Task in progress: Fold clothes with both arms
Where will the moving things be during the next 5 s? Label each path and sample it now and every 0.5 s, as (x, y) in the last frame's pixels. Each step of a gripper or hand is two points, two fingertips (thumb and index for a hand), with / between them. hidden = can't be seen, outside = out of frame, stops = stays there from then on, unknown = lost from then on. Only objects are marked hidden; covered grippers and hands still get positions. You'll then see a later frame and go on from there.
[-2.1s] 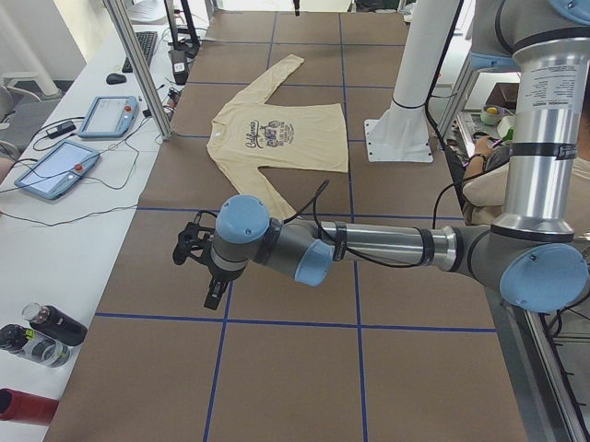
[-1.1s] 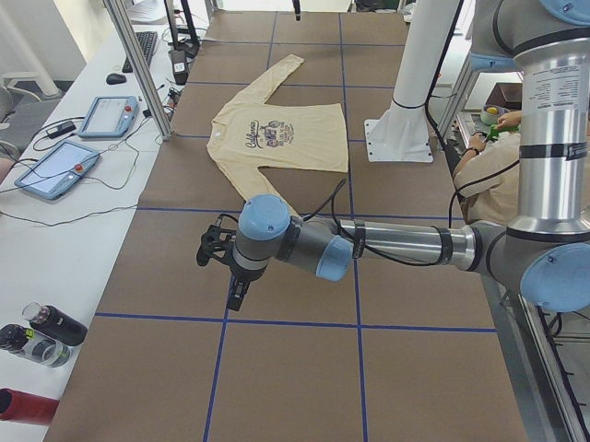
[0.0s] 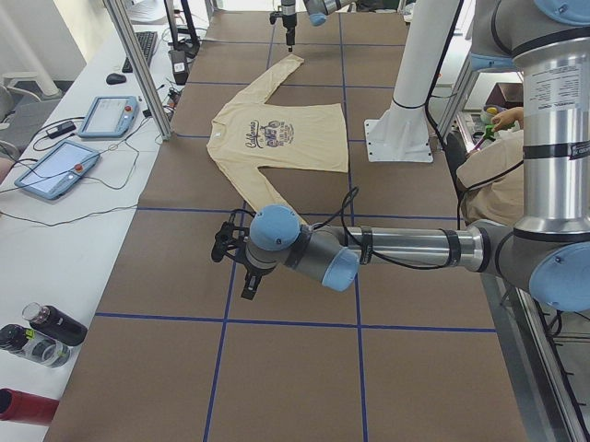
hand on the left: outside outside outside outside (482, 158)/(479, 154) (481, 161)/(477, 157) (474, 153)/(465, 149) (467, 145)/(454, 141) (463, 142)/(449, 138) stops
robot's left gripper: (248, 289)/(259, 257) (248, 286)/(257, 254) (247, 284)/(257, 252) (247, 284)/(257, 251) (247, 284)/(257, 252) (247, 284)/(257, 251) (244, 279)/(255, 248) (236, 271)/(248, 240) (235, 269)/(247, 239) stops
robot's right gripper: (291, 51)/(293, 45) (287, 55)/(289, 49) (290, 56)/(292, 49) (290, 56)/(293, 50) (291, 57)/(293, 54) (290, 54)/(290, 54) (274, 57)/(274, 57) (252, 82)/(253, 82) (232, 98)/(232, 98) (231, 113)/(231, 112) (238, 129)/(238, 129)

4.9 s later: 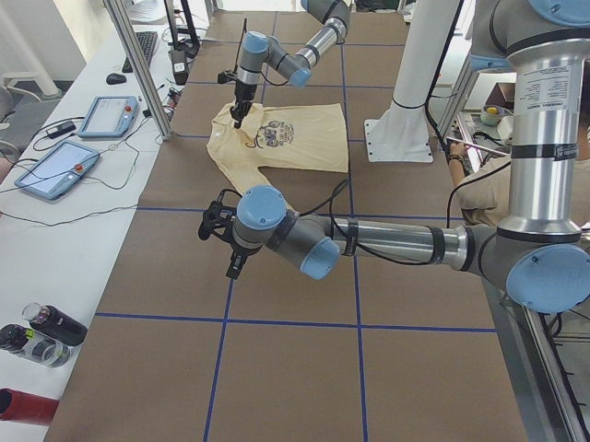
robot's left gripper: (234, 269)/(246, 238) (228, 252)/(239, 223) (236, 233)/(244, 207) (268, 250)/(273, 229) (292, 259)/(294, 243) (298, 260)/(300, 244) (301, 260)/(303, 244) (302, 261)/(304, 246) (303, 261)/(305, 248) (303, 260)/(305, 250) (304, 254)/(304, 254)
robot's right gripper: (237, 127)/(237, 127) (240, 138)/(247, 134) (243, 126)/(253, 121) (249, 99)/(259, 96) (249, 96)/(260, 93) stops

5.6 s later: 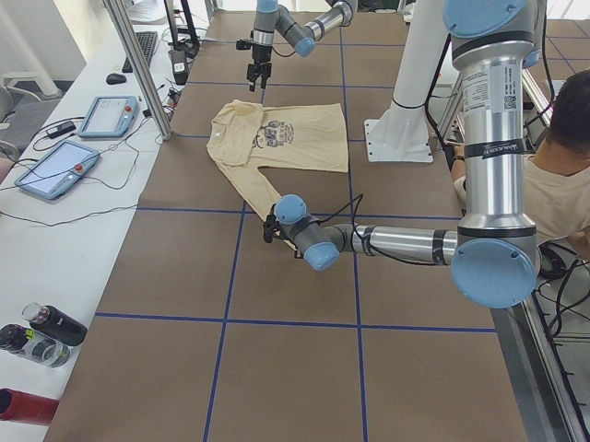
yellow long-sleeve shirt: (275, 153) (275, 153) (275, 153) (275, 153) (275, 153) (275, 153) (275, 153) (275, 153) (275, 150) (274, 145) (273, 140)
robot's left gripper: (304, 247)/(304, 247) (302, 259)/(304, 246) (302, 260)/(304, 246) (303, 260)/(304, 247) (303, 259)/(304, 248) (303, 259)/(304, 249) (304, 257)/(305, 254) (304, 248)/(304, 248) (298, 193)/(298, 193) (264, 134)/(264, 134) (248, 105)/(248, 105)
robot's right gripper: (253, 91)/(263, 89) (253, 91)/(263, 88) (254, 91)/(264, 88) (254, 91)/(264, 88) (254, 91)/(264, 88) (254, 91)/(265, 88) (255, 90)/(265, 87) (253, 86)/(263, 84) (247, 67)/(258, 66) (250, 39)/(260, 38) (257, 35)/(266, 33)

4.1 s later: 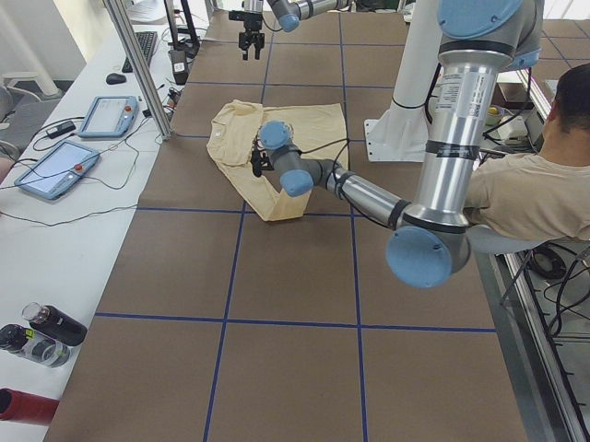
yellow long-sleeve shirt: (275, 149) (274, 144) (273, 139) stops
robot's left gripper: (291, 177)/(291, 177) (256, 126)/(256, 126) (248, 101)/(248, 100) (245, 87)/(245, 87) (246, 84)/(246, 84) (247, 87)/(246, 75) (264, 103)/(263, 86) (279, 125)/(280, 106) (283, 128)/(284, 108) stops
robot's right gripper: (246, 59)/(257, 59) (252, 38)/(262, 37) (258, 34)/(267, 32) (259, 33)/(267, 31) (258, 34)/(267, 32) (257, 36)/(267, 34) (273, 56)/(284, 54) (309, 87)/(321, 84) (327, 102)/(336, 98) (329, 105)/(338, 100) (332, 106)/(339, 102)

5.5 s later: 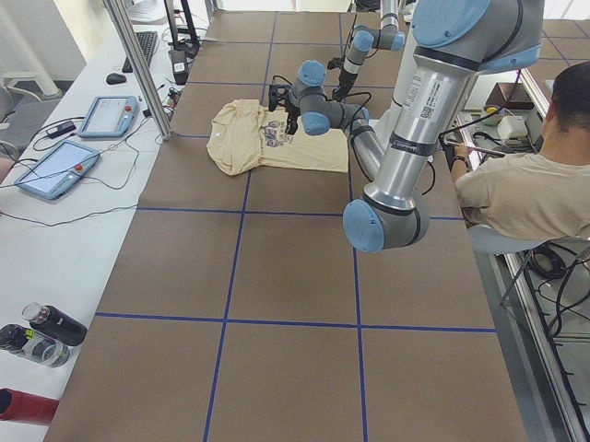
robot's left gripper: (287, 132)/(287, 113) (290, 133)/(290, 114) (319, 147)/(315, 127) (343, 161)/(338, 143) (346, 165)/(343, 153) (346, 167)/(343, 157) (348, 168)/(345, 159) (351, 169)/(348, 160) (350, 167)/(349, 162) (352, 160)/(352, 160) (349, 141)/(349, 141)
robot's right gripper: (334, 105)/(337, 104) (337, 102)/(337, 102) (341, 94)/(341, 94) (341, 93)/(342, 93) (341, 94)/(342, 93) (341, 94)/(342, 94) (342, 94)/(342, 94) (342, 95)/(342, 94) (342, 95)/(342, 95) (341, 94)/(342, 94) (335, 84)/(335, 84)

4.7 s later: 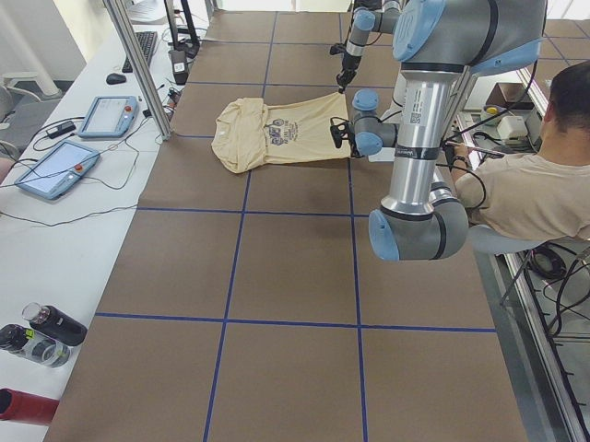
yellow long-sleeve shirt: (278, 132) (270, 132) (262, 133) (258, 133) (254, 133) (251, 134) stops
robot's left gripper: (353, 156)/(352, 155) (344, 133)/(344, 133) (314, 128)/(314, 127) (280, 131)/(280, 130) (256, 137)/(256, 136) (239, 144)/(239, 144) (231, 150)/(231, 149) (229, 156)/(229, 156) (227, 159)/(227, 159) (227, 162)/(226, 161) (227, 165)/(224, 158)
robot's right gripper: (341, 92)/(341, 92) (332, 79)/(332, 79) (307, 74)/(308, 74) (276, 73)/(277, 73) (255, 77)/(255, 77) (244, 82)/(244, 82) (238, 89)/(239, 89) (239, 96)/(239, 96) (238, 97)/(238, 97) (237, 98)/(238, 98) (231, 100)/(241, 95)

